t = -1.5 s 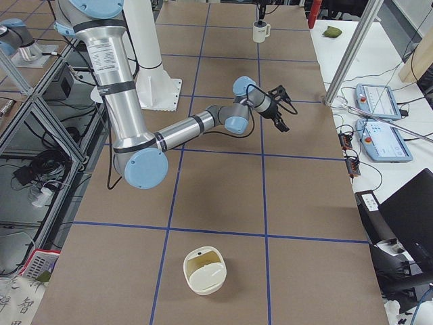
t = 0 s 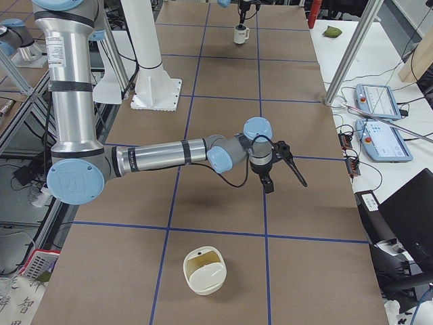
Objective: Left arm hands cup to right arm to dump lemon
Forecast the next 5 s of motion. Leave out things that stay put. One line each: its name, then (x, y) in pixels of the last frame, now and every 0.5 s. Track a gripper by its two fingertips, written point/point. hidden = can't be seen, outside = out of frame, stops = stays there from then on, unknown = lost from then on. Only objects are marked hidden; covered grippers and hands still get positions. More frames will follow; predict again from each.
robot's left gripper: (240, 30)/(240, 30) (236, 31)/(236, 32) (234, 32)/(234, 32) (235, 27)/(234, 32) (243, 11)/(243, 16) (247, 5)/(246, 10) (249, 1)/(249, 6) outside/(248, 4) outside/(245, 3) outside/(244, 3) outside/(242, 1)
robot's right gripper: (259, 173)/(267, 191) (259, 172)/(267, 190) (259, 171)/(268, 189) (260, 170)/(268, 188) (257, 175)/(264, 195) (242, 194)/(246, 216) (233, 204)/(236, 226) stops

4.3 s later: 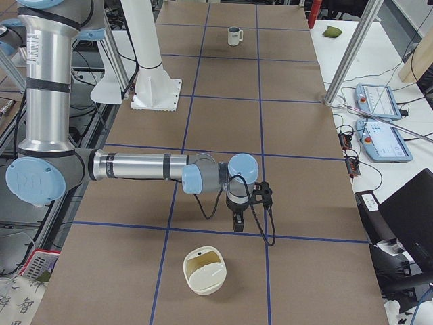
robot's right gripper: (234, 205)/(236, 228) (233, 207)/(235, 229) (233, 205)/(236, 228) (235, 203)/(238, 226) (235, 203)/(238, 226) (236, 203)/(239, 225) (241, 199)/(243, 222) (242, 199)/(244, 222) (240, 199)/(242, 222) stops

